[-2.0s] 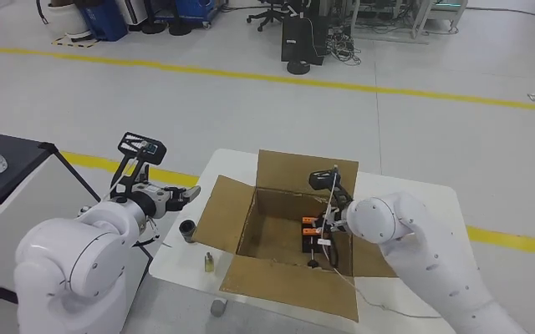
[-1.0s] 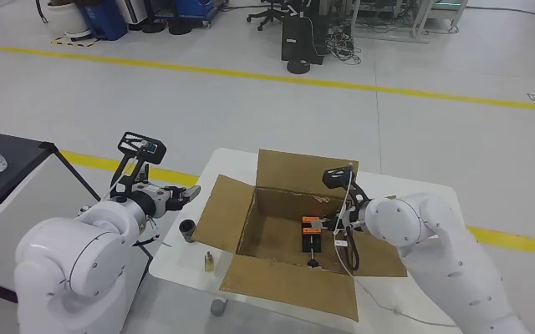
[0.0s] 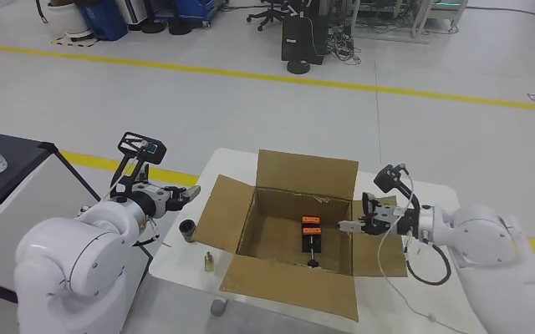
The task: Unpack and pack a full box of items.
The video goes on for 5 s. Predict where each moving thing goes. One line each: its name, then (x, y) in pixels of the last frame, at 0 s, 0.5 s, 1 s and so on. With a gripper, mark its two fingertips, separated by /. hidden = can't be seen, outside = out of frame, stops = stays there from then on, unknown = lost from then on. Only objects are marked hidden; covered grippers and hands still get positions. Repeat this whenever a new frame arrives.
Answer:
left gripper: (200, 188)/(186, 192) (199, 190)/(185, 194) (189, 198)/(176, 202) (177, 225)/(168, 227) (182, 242)/(174, 242) (196, 257)/(187, 255) (214, 263)/(205, 260) (225, 261)/(215, 258) (222, 256)/(210, 257) (232, 256)/(219, 257) (208, 249)/(194, 253)
right gripper: (339, 225)/(364, 196) (343, 232)/(368, 199) (346, 235)/(370, 200) (346, 235)/(370, 200) (346, 235)/(370, 200) (346, 235)/(370, 200) (346, 235)/(370, 200) (346, 235)/(370, 200) (346, 235)/(370, 200) (346, 235)/(370, 200) (340, 227)/(368, 196)

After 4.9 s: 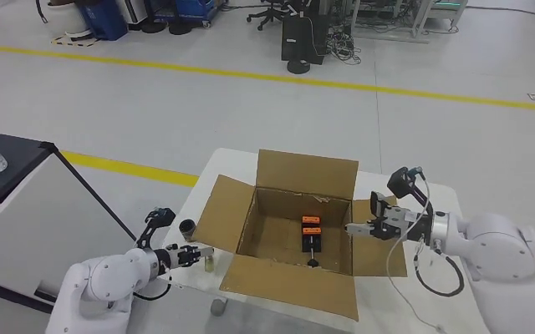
open cardboard box: (296, 233) (296, 233) (296, 233) (300, 233) (323, 233) (340, 234) (349, 235) stops
black and orange vise: (311, 238) (311, 238) (311, 238) (313, 238) (327, 237) (340, 238) (347, 238) stops
left gripper: (213, 250)/(200, 253) (186, 245)/(171, 250) (186, 245)/(171, 250) (186, 245)/(171, 250) (186, 245)/(171, 250) (186, 245)/(171, 250) (187, 246)/(173, 251) (198, 251)/(184, 254) (227, 261)/(210, 263) (227, 259)/(211, 261) (230, 253)/(215, 256)
right gripper: (345, 228)/(373, 195) (321, 222)/(351, 201) (314, 223)/(336, 212) (312, 221)/(328, 219) (335, 209)/(350, 209) (370, 202)/(383, 196) (407, 198)/(415, 184) (435, 203)/(436, 189) stops

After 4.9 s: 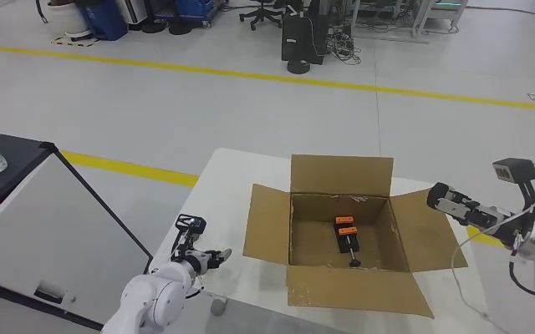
small brass fitting: hidden (209, 262) (209, 262) (209, 262) (209, 262) (209, 262) (209, 262) (204, 258) (176, 251) (151, 249) (151, 249)
left gripper: (231, 250)/(216, 254) (229, 262)/(214, 262) (226, 260)/(211, 260) (225, 261)/(211, 260) (226, 261)/(211, 260) (221, 262)/(210, 261) (216, 262)/(208, 261) (209, 258)/(201, 256) (180, 251)/(172, 249) (155, 250)/(147, 248) (155, 250)/(147, 248)
right gripper: (435, 203)/(436, 189) (435, 203)/(436, 189) (435, 203)/(436, 189) (435, 203)/(436, 189) (435, 203)/(436, 189) (435, 203)/(436, 189) (435, 203)/(436, 189) (433, 202)/(434, 189) (415, 199)/(419, 190) (369, 198)/(379, 197) (348, 207)/(358, 210)

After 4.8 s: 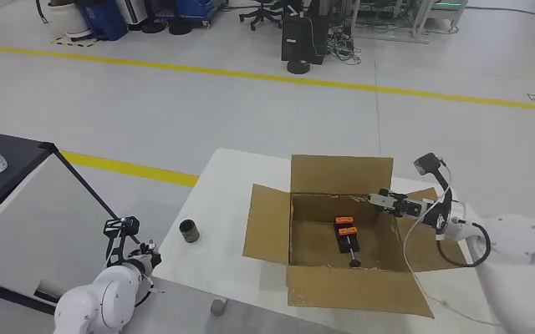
open cardboard box: (349, 235) (349, 235) (349, 235) (339, 234) (330, 233) (324, 231) stops
black and orange vise: (347, 238) (347, 238) (347, 238) (340, 237) (332, 237) (327, 235) stops
small brass fitting: (151, 249) (151, 249) (151, 249) (151, 249) (151, 249) (151, 249) (151, 249) (151, 247) (150, 243) (167, 229) (195, 209)
left gripper: (155, 250)/(147, 248) (155, 250)/(147, 248) (155, 250)/(147, 248) (155, 250)/(147, 248) (155, 250)/(147, 248) (155, 250)/(147, 248) (155, 250)/(147, 248) (155, 247)/(147, 246) (155, 244)/(146, 242) (172, 231)/(162, 228) (201, 212)/(190, 206)
right gripper: (369, 198)/(379, 197) (318, 220)/(328, 230) (289, 214)/(304, 228) (276, 210)/(291, 224) (262, 205)/(277, 221) (279, 204)/(287, 218) (338, 209)/(329, 217) (381, 205)/(360, 213) (415, 196)/(382, 207) (429, 192)/(391, 205) (429, 192)/(391, 205)

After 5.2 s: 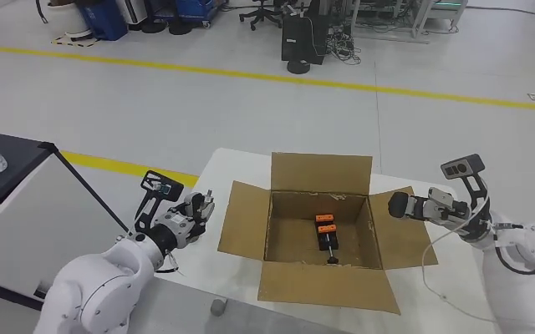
small brass fitting: (206, 200) (217, 200) (257, 207) (301, 219) (309, 221) (311, 218) hidden hidden hidden hidden hidden
left gripper: (212, 205)/(201, 198) (223, 205)/(211, 198) (262, 211)/(251, 202) (306, 224)/(297, 213) (314, 226)/(306, 216) (315, 222)/(307, 214) (313, 221)/(306, 214) (309, 224)/(303, 216) (305, 226)/(300, 219) (310, 219)/(301, 214) (315, 212)/(302, 208)

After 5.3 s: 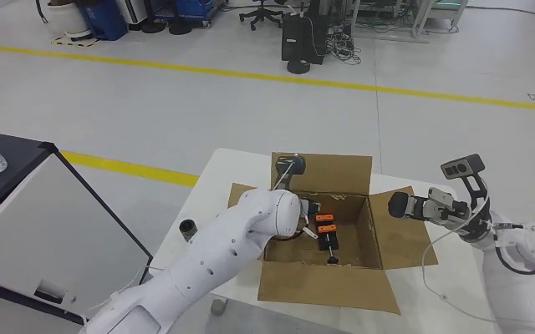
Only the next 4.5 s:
left gripper: (318, 208)/(303, 205) (266, 205)/(253, 192) (216, 209)/(197, 200) (207, 205)/(191, 200) (198, 201)/(186, 200) (189, 197)/(180, 200) (187, 198)/(179, 201) (187, 198)/(179, 201) (181, 216)/(173, 216) (191, 224)/(181, 222)

